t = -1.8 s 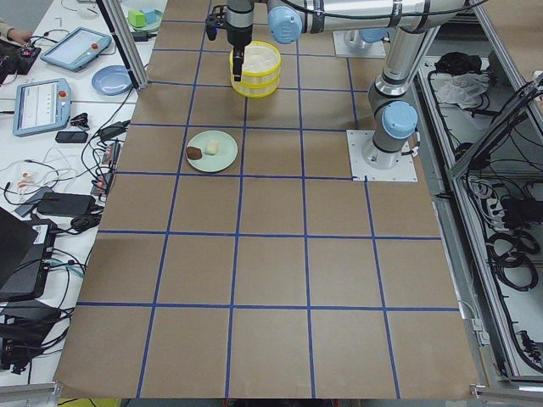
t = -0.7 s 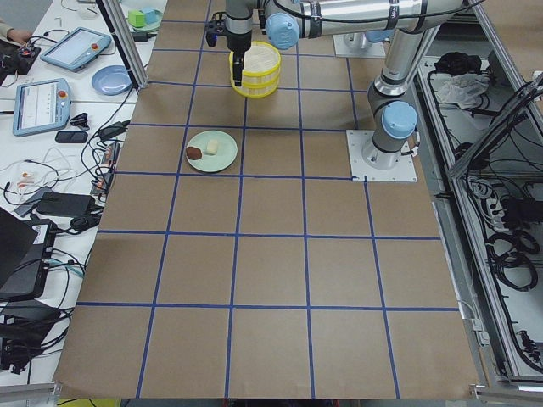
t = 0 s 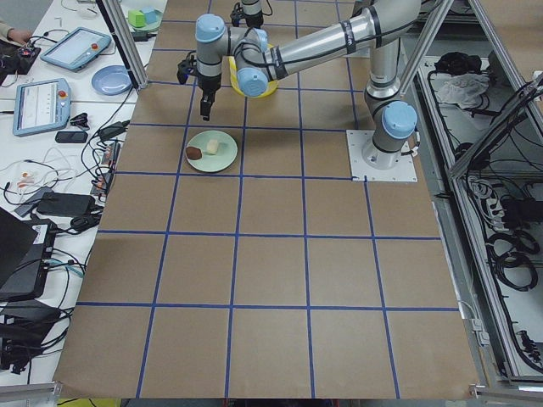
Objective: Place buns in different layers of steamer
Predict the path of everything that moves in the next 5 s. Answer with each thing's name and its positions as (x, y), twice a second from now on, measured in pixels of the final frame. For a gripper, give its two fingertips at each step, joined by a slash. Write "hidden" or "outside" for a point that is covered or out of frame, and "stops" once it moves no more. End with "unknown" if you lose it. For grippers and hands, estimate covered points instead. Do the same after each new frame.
white bun: (212, 147) (213, 148) (214, 149) (215, 150) (215, 130) (215, 109) (226, 95) (241, 84) (256, 73) hidden hidden
yellow steamer layer: (255, 62) (258, 47) (261, 32) (264, 17) (264, 16) (264, 16) (264, 16) (264, 16) (264, 16) (263, 27) (262, 42)
left gripper: (206, 120)/(206, 114) (207, 131)/(207, 124) (208, 142)/(208, 134) (209, 152)/(210, 145) (209, 132)/(210, 125) (209, 110)/(210, 104) (221, 96)/(221, 90) (235, 84)/(235, 78) (250, 71)/(250, 65) (239, 88)/(239, 81) (219, 116)/(220, 109)
right gripper: (257, 48)/(257, 44) (258, 33)/(258, 30) (259, 18)/(259, 15) (260, 3)/(260, 0) (260, 3)/(260, 0) (260, 3)/(260, 0) (260, 3)/(260, 0) (260, 3)/(260, 0) (260, 3)/(260, 0) (260, 14)/(260, 10) (260, 28)/(260, 24)

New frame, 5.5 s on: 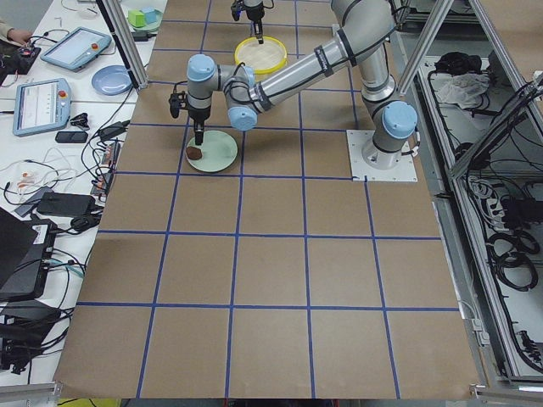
brown bun: (193, 153) (193, 153) (193, 153) (198, 132) (204, 105) (225, 79) (249, 52) (252, 51) (255, 52) stops
left gripper: (199, 145)/(199, 137) (197, 151)/(197, 142) (195, 157)/(196, 148) (198, 136)/(199, 129) (204, 110)/(205, 103) (225, 83)/(225, 76) (248, 55)/(248, 49) (246, 58)/(246, 51) (242, 62)/(242, 56) (239, 67)/(239, 61) (240, 82)/(240, 76)

